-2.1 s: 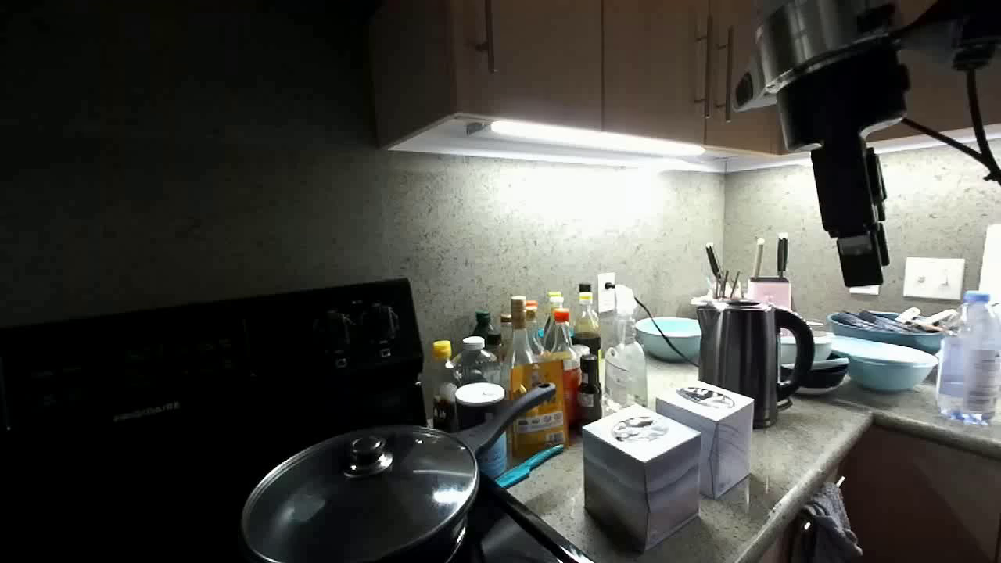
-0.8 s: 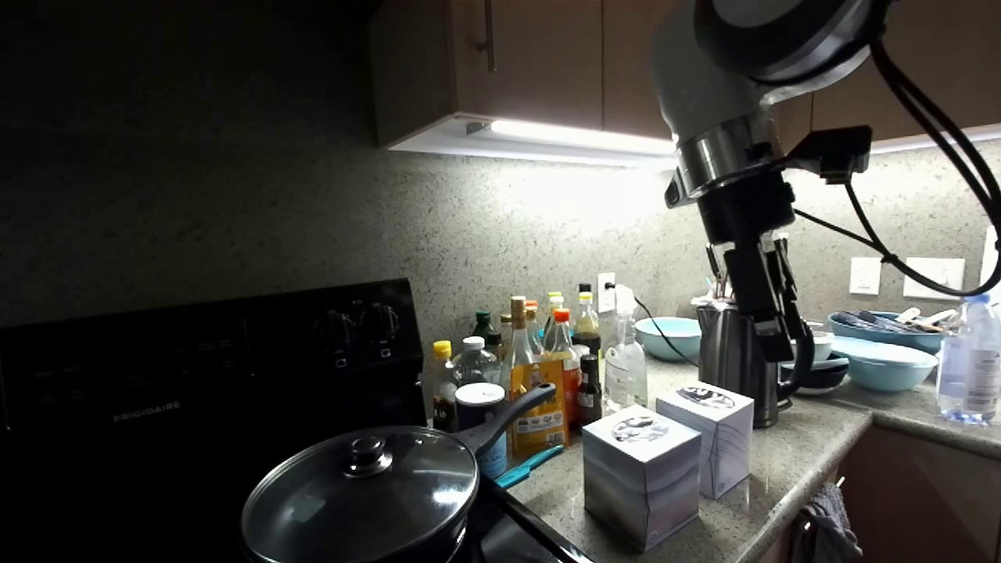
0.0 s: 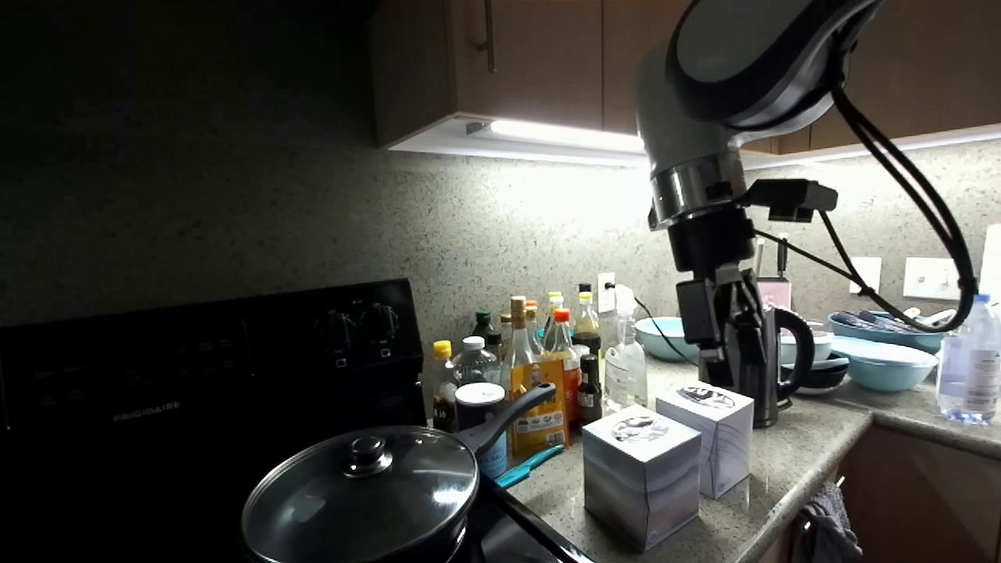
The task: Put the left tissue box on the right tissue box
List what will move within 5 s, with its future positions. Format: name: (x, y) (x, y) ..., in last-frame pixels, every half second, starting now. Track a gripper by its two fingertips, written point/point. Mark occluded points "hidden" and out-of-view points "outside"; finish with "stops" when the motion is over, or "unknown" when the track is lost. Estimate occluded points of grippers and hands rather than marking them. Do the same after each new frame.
grey wavy-striped tissue box: (641, 475) (641, 475) (641, 475) (641, 475) (642, 475) (642, 475) (643, 475) (639, 464) (634, 449) (628, 433) (633, 394)
gripper: (756, 364)/(726, 385) (714, 382)/(673, 402) (715, 384)/(673, 403) (699, 392)/(659, 412) (691, 396)/(650, 416) (691, 406)/(650, 425) (673, 413)/(637, 429) (656, 418)/(639, 425) (650, 418)/(641, 422) (648, 392)/(639, 395) (661, 335)/(651, 338)

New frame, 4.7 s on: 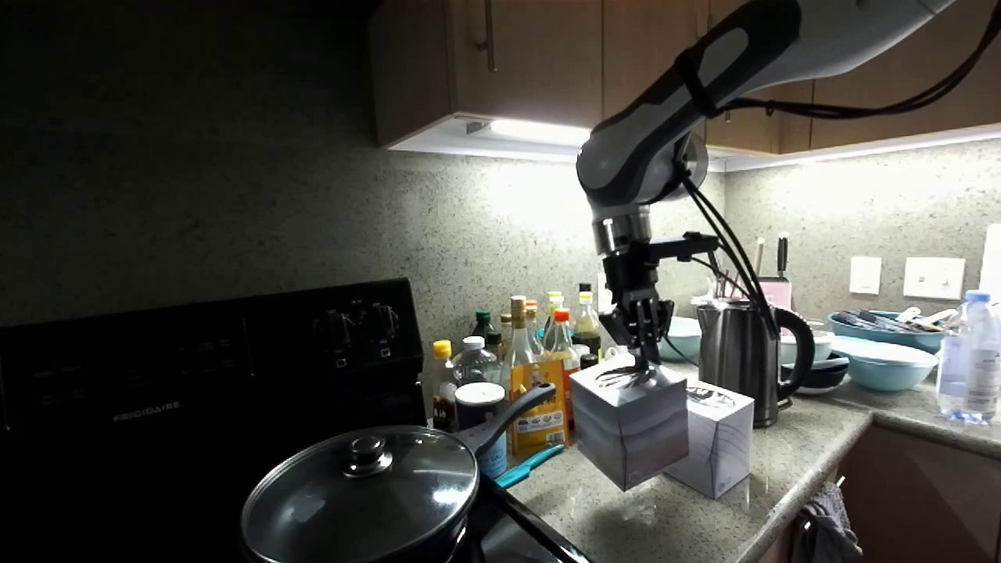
grey wavy-striped tissue box: (630, 421) (634, 382) (636, 365) (644, 350) (682, 343) (693, 345) (704, 350) (713, 357) stops
gripper: (654, 370)/(645, 373) (661, 334)/(651, 336) (660, 332)/(650, 334) (673, 300)/(663, 302) (708, 299)/(698, 300) (712, 300)/(702, 301) (729, 306)/(722, 307) (732, 312)/(725, 313) (731, 314)/(724, 315) (727, 314)/(722, 316) (724, 320)/(718, 321)

